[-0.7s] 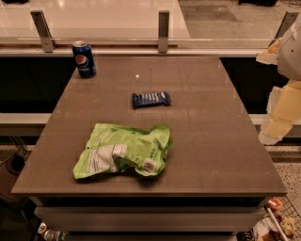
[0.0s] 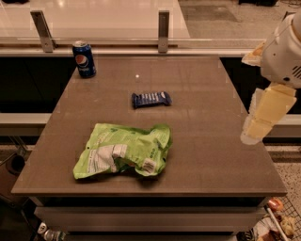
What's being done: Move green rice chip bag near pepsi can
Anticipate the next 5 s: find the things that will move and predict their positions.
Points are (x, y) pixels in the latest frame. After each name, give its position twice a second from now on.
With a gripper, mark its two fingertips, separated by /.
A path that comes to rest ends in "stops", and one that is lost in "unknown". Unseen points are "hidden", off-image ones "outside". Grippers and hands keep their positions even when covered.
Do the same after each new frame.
green rice chip bag: (124, 150) (124, 150) (124, 150) (124, 150) (124, 150) (124, 150) (124, 150) (120, 154) (118, 154) (118, 153) (127, 142)
robot gripper: (248, 141)/(244, 61) (215, 146)/(213, 72) (182, 151)/(182, 83) (161, 163)/(165, 94) (149, 170)/(155, 102) (141, 174)/(149, 108) (134, 179)/(143, 115) (131, 171)/(138, 138) (131, 167)/(135, 149) (131, 165)/(135, 153) (139, 155)/(142, 143)

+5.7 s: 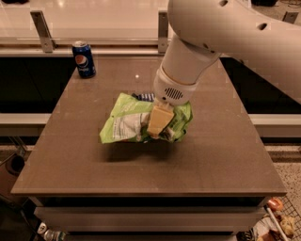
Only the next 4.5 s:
green rice chip bag: (146, 120) (153, 97) (155, 77) (154, 64) (150, 64) (144, 59) (141, 57) (135, 57) (131, 58) (129, 59)
robot gripper: (154, 135)/(158, 123) (161, 114)/(164, 103) (162, 93)/(165, 83) (160, 79)/(163, 71) (156, 78)/(159, 70) (150, 72)/(153, 64) (146, 71)/(148, 64) (140, 71)/(143, 64) (137, 72)/(139, 65) (134, 73)/(137, 66)

